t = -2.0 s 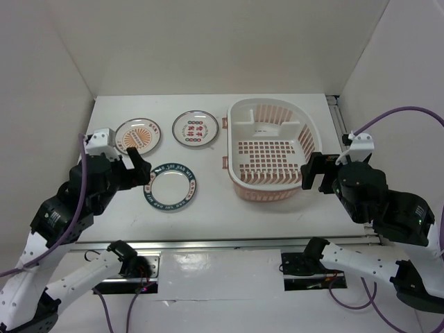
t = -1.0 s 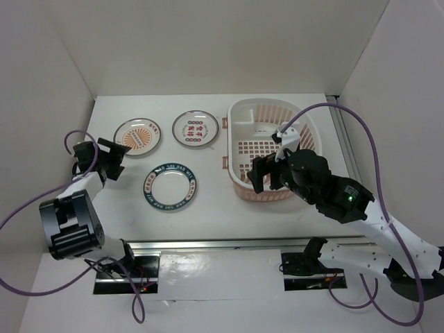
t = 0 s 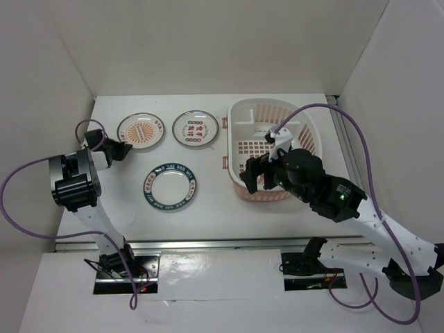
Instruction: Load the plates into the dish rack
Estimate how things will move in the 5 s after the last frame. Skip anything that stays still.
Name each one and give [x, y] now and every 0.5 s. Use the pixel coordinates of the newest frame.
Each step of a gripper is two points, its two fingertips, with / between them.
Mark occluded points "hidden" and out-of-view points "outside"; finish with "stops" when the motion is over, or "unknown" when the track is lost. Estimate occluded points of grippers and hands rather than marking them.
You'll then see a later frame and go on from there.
orange sunburst plate: [141, 130] [145, 116] [158, 109] [187, 130] [212, 129] [260, 131] [271, 149] [266, 157] [263, 160] [259, 163] [257, 164]
robot's left gripper: [130, 146]/[130, 146] [122, 138]/[122, 138] [136, 123]/[136, 123] [162, 137]/[162, 137] [158, 139]/[171, 139] [149, 145]/[164, 141] [144, 148]/[161, 142] stops
robot's right gripper: [240, 173]/[264, 161] [237, 171]/[261, 160] [214, 139]/[233, 125] [213, 128]/[226, 119] [218, 127]/[219, 127] [288, 118]/[290, 118] [284, 148]/[285, 148] [280, 151]/[281, 151] [274, 155]/[275, 155] [268, 159]/[270, 159] [249, 161]/[274, 163]

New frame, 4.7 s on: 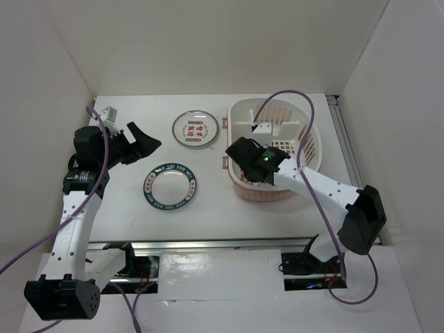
white plate with red characters: [195, 128] [195, 128] [195, 128] [195, 128] [199, 128] [186, 129] [188, 134] [199, 138] [212, 132] [282, 126] [286, 151]
robot's left gripper: [142, 148]/[160, 141] [142, 149]/[159, 141] [152, 141]/[166, 129] [162, 135]/[172, 125] [178, 131]/[181, 128] [173, 134]/[173, 134] [157, 132]/[157, 132] [173, 135]/[173, 135] [170, 140]/[181, 138] [154, 141]/[175, 140] [140, 151]/[164, 149]
robot's right gripper: [262, 162]/[269, 162] [246, 155]/[272, 157] [228, 164]/[258, 157] [219, 170]/[248, 158] [215, 172]/[243, 159] [226, 157]/[253, 148] [230, 125]/[251, 118] [216, 135]/[230, 129] [229, 129]/[230, 129] [306, 124]/[308, 124] [302, 147]/[303, 147]

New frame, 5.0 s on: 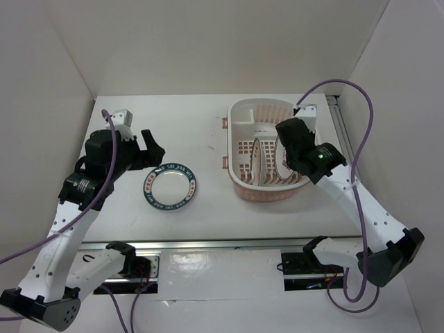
white plate with red characters: [286, 153] [280, 161] [274, 163] [270, 164] [270, 164] [270, 164] [270, 164] [270, 164] [270, 164] hidden [270, 164]
green-rimmed plate: [170, 187] [170, 187] [170, 187] [170, 187] [170, 187] [170, 187] [175, 183] [178, 173] [174, 160] [185, 158] [193, 150]
robot's left gripper: [139, 151]/[164, 150] [138, 152]/[163, 150] [137, 153]/[162, 151] [137, 155]/[162, 153] [139, 160]/[162, 155] [151, 215]/[168, 200] [159, 202]/[165, 194] [162, 190]/[162, 190] [149, 168]/[149, 168] [159, 167]/[159, 167] [158, 165]/[167, 162]
robot's right gripper: [301, 148]/[302, 148] [293, 155]/[294, 155] [289, 158]/[290, 158] [272, 161]/[290, 161] [270, 147]/[299, 150] [266, 145]/[296, 144] [263, 148]/[293, 146] [256, 152]/[285, 149] [220, 155]/[245, 143] [201, 160]/[216, 149] [210, 148]/[211, 147]

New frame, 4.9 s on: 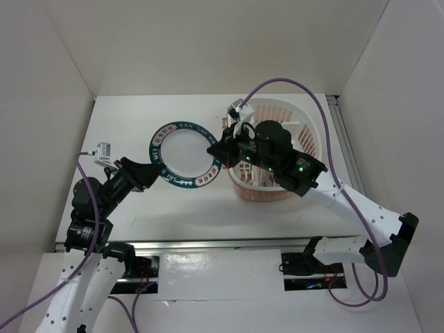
green-rimmed plate: [186, 155] [237, 129] [300, 124] [296, 145] [291, 153] [287, 158] [284, 162] stops
robot's left gripper: [159, 165]/[165, 163] [157, 168]/[170, 162] [160, 174]/[176, 169] [160, 174]/[176, 169] [160, 174]/[176, 169] [159, 174]/[176, 169] [159, 174]/[175, 170] [159, 174]/[175, 170] [158, 174]/[175, 169] [158, 174]/[175, 170] [138, 162]/[160, 157]
robot's right gripper: [209, 147]/[210, 147] [265, 127]/[266, 127] [318, 133]/[319, 134] [309, 153]/[310, 153] [304, 157]/[305, 157] [300, 160]/[301, 161] [298, 162]/[299, 162] [294, 161]/[303, 162] [289, 160]/[309, 163] [287, 151]/[314, 156] [284, 152]/[315, 154]

